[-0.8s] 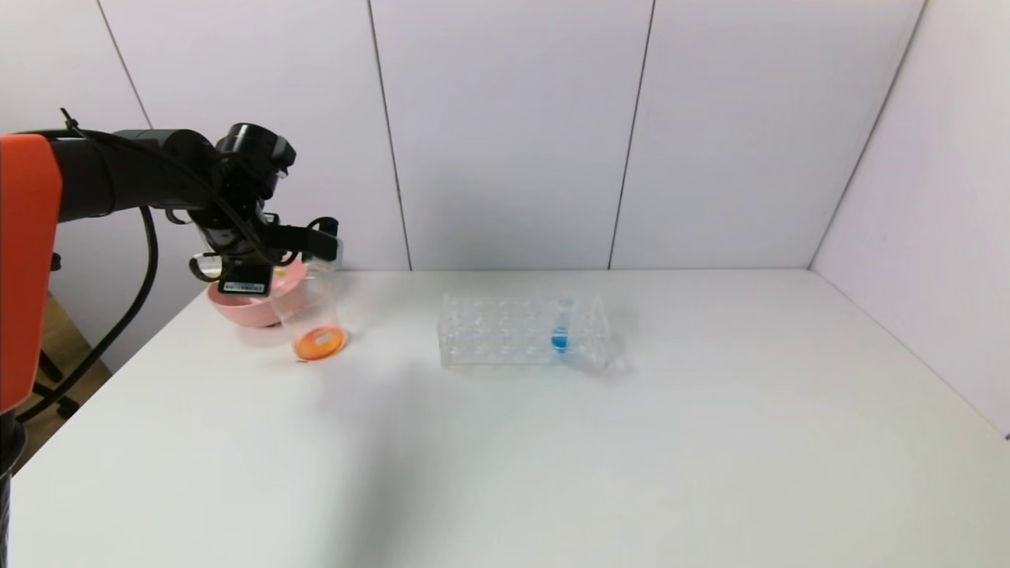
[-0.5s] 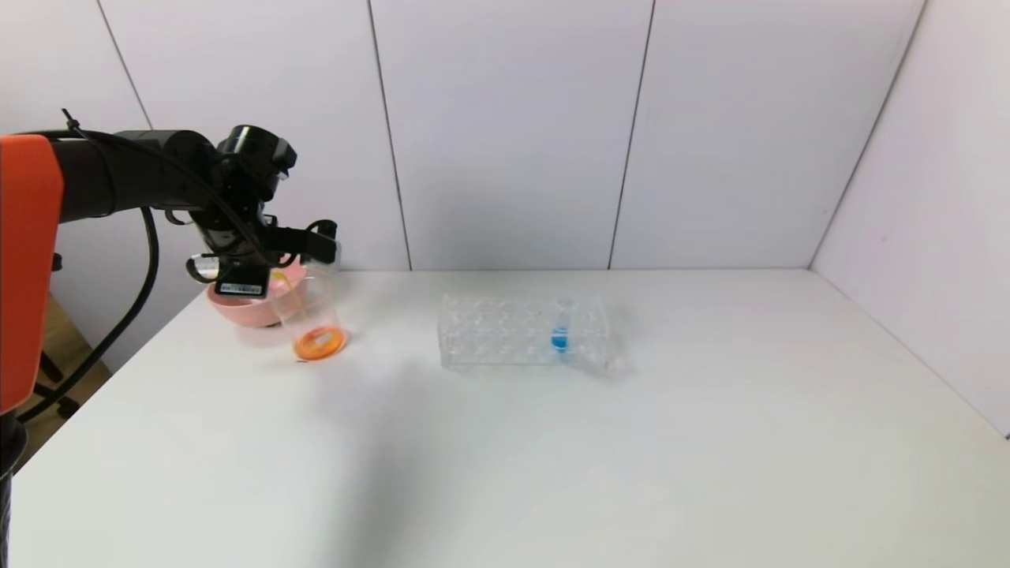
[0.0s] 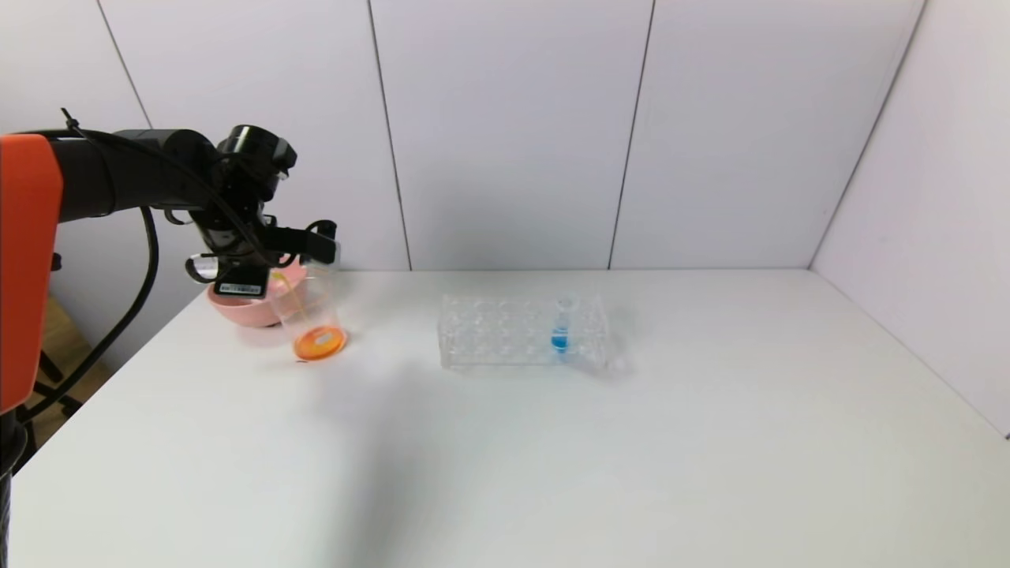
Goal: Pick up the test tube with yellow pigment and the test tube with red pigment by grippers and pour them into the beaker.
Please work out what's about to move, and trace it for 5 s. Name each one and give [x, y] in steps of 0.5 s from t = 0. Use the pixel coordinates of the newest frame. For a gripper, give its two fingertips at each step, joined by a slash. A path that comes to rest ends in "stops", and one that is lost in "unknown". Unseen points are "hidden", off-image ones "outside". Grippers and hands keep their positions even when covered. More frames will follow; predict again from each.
clear test tube with yellow pigment: [240, 273] [238, 274] [238, 275] [237, 275] [245, 265] [262, 250] [282, 235] [279, 215] [266, 228] [267, 245] [265, 260]
robot's left gripper: [258, 267]/[256, 283] [257, 267]/[254, 282] [255, 267]/[252, 282] [252, 267]/[250, 282] [258, 262]/[258, 278] [277, 245]/[283, 260] [297, 216]/[308, 225] [286, 176]/[300, 180] [255, 197]/[269, 198] [264, 218]/[277, 219] [258, 233]/[272, 234]

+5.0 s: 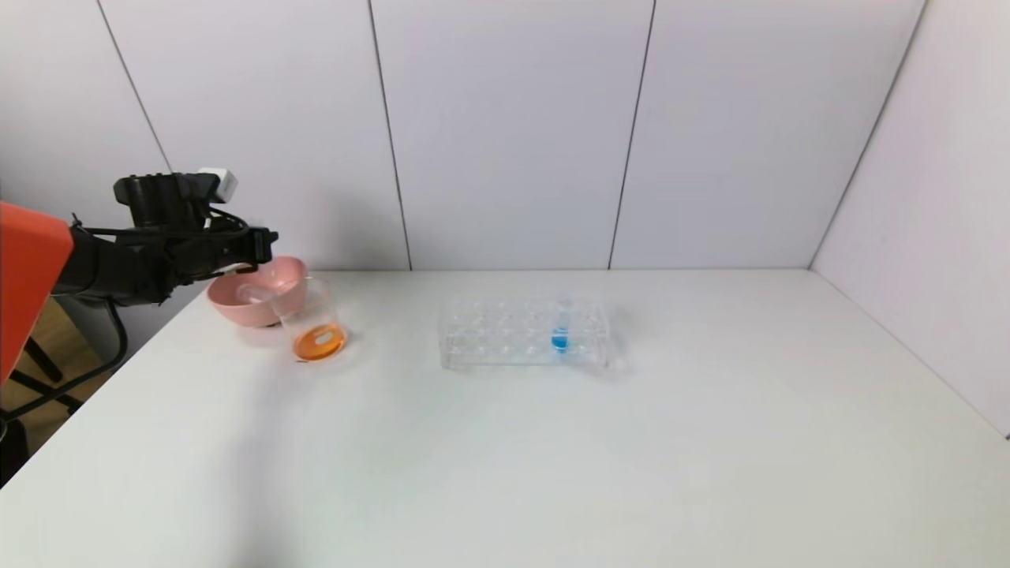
clear test tube with yellow pigment: [265, 260] [260, 263] [256, 263] [250, 274] [246, 286] stops
robot's left gripper: [258, 233]/[272, 234] [253, 239]/[266, 239] [249, 237]/[263, 238] [236, 233]/[277, 234] [221, 192]/[281, 196] [119, 39]/[209, 51] outside outside outside outside outside

